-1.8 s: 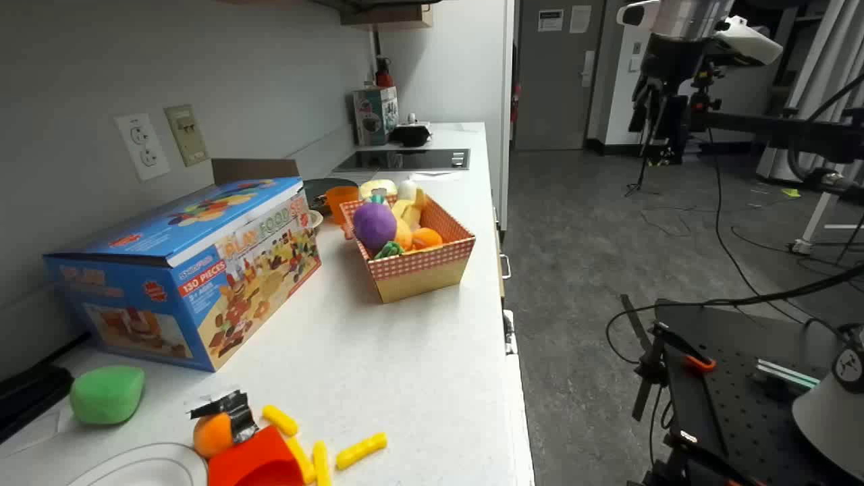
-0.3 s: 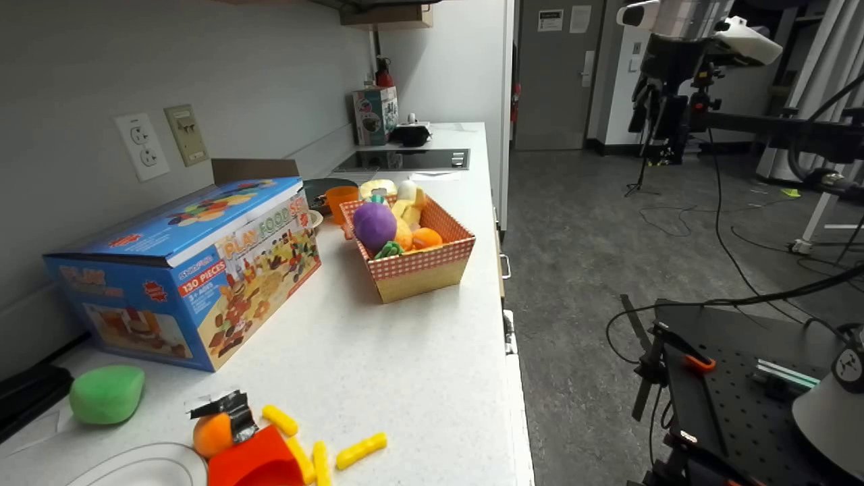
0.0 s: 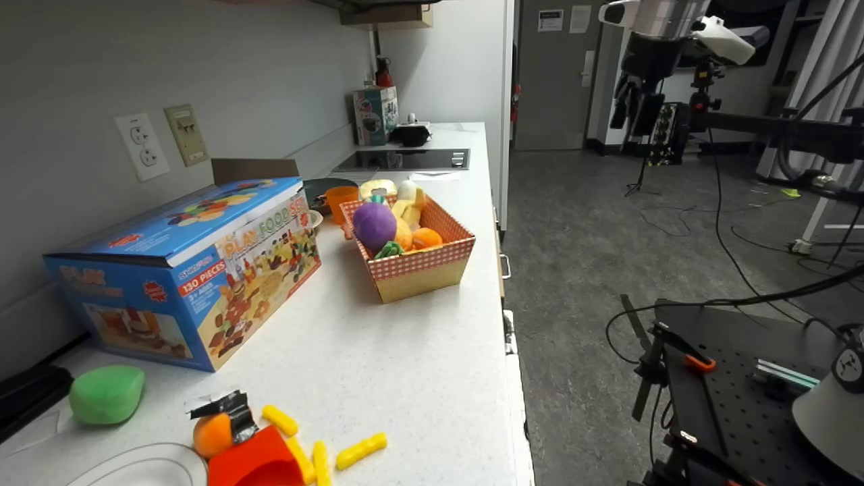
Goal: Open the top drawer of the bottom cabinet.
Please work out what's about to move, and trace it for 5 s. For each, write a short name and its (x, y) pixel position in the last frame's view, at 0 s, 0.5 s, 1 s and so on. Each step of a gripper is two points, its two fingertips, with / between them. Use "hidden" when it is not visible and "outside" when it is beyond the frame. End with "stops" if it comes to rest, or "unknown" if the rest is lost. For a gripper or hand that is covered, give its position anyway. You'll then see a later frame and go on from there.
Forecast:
gripper: (616, 126)/(626, 150) (606, 126)/(615, 150) (580, 168)/(582, 190) (560, 203)/(556, 222) (559, 204)/(554, 223) (561, 233)/(545, 248) (550, 246)/(530, 257) (550, 246)/(529, 257) (553, 244)/(527, 249) (544, 253)/(517, 252) (537, 259)/(509, 256)

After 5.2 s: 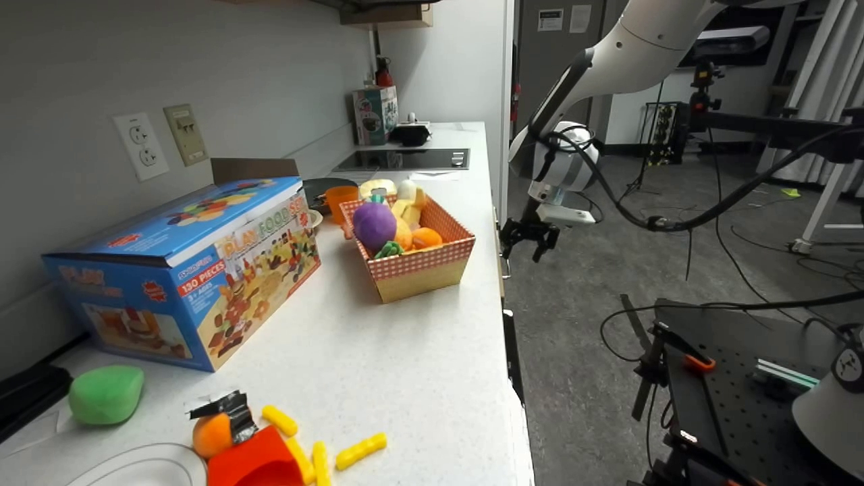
white drawer with wooden front: (462, 278) (462, 278) (474, 278) (516, 279) (533, 279) stops
gripper: (534, 260)/(507, 257) (533, 267)/(505, 264) (549, 267)/(521, 263) (590, 272)/(560, 265) (610, 259)/(580, 254) (607, 216)/(579, 217) (581, 198)/(556, 202) (549, 196)/(527, 202) (540, 203)/(526, 212) (552, 216)/(542, 228) (563, 216)/(555, 230)

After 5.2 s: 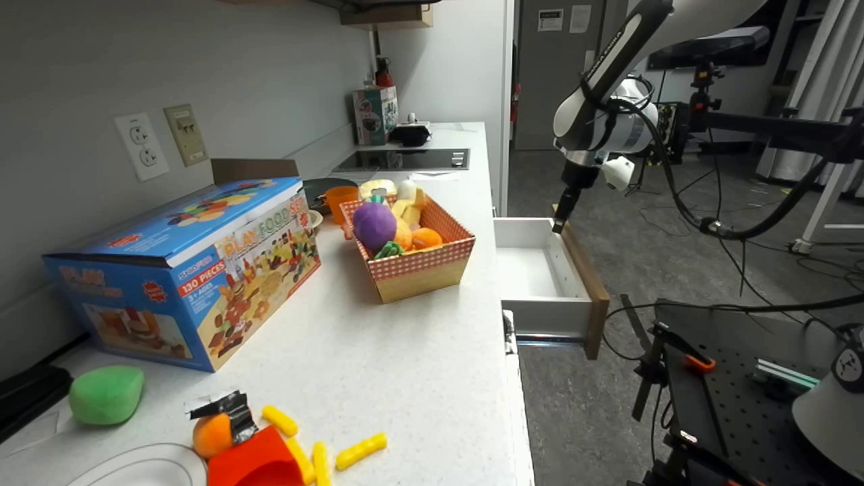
gripper: (565, 217)/(557, 231) (565, 216)/(557, 231) (560, 215)/(557, 231) (559, 219)/(560, 235) (565, 225)/(568, 241) (554, 234)/(556, 252) (553, 233)/(556, 251) (517, 249)/(519, 271) (507, 294)/(510, 324) (510, 303)/(513, 336) (514, 301)/(516, 334)

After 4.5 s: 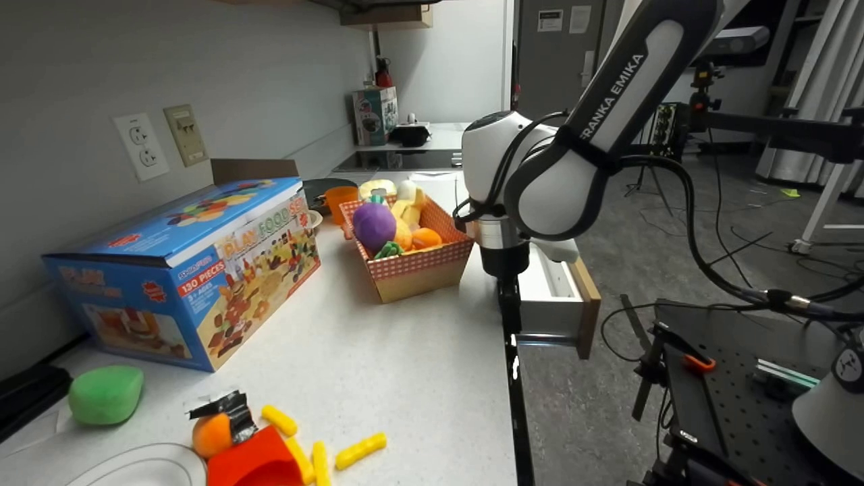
white drawer with wooden front: (528, 279) (528, 279) (528, 279) (528, 279) (528, 279) (529, 279) (533, 280) (551, 280) (568, 281) stops
gripper: (510, 303)/(513, 336) (515, 300)/(518, 333) (546, 264)/(546, 294) (552, 254)/(544, 282) (551, 249)/(543, 277) (553, 249)/(546, 274) (564, 255)/(557, 280) (585, 258)/(578, 283) (606, 263)/(599, 288) (602, 257)/(595, 282) (584, 228)/(577, 254)

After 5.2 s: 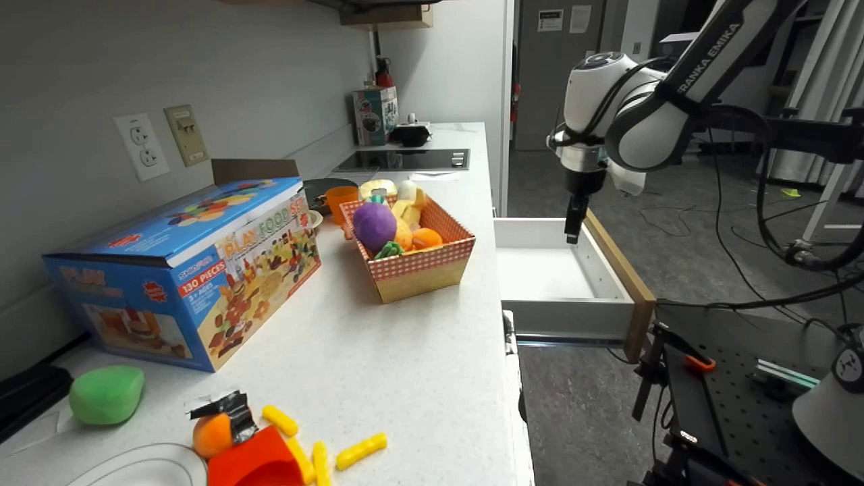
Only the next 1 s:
gripper: (579, 215)/(571, 240) (574, 192)/(567, 218) (575, 188)/(567, 215)

